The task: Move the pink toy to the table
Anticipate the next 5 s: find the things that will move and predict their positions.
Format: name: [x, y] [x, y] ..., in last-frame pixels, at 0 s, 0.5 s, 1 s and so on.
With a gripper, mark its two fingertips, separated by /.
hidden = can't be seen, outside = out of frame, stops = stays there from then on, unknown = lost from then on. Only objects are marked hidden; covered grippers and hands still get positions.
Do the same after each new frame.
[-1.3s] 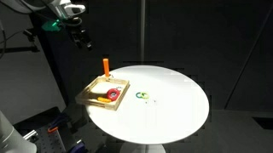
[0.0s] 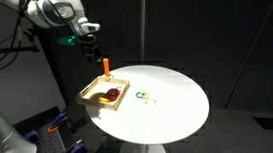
pink ring toy: [113, 94] [113, 94] [113, 94] [113, 94] [113, 94] [113, 94] [114, 93] [118, 90] [121, 87] [125, 89] [128, 95]
gripper: [99, 66]/[91, 64] [105, 76]/[97, 73] [104, 76]/[96, 73] [106, 86]/[99, 83] [109, 91]/[102, 88] [113, 92]/[106, 89] [115, 93]/[108, 90] [114, 92]/[112, 91] [119, 85]/[117, 84] [126, 88]/[124, 87] [129, 96]/[126, 94]

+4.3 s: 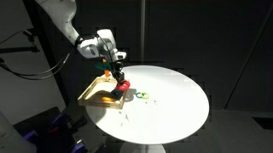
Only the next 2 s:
pink ring toy: [123, 86] [126, 92] [129, 99] [131, 103] [131, 103]
gripper: [122, 85]/[120, 84] [128, 92]/[127, 91] [129, 97]/[124, 94] [125, 96]/[120, 93] [117, 90]/[109, 86]

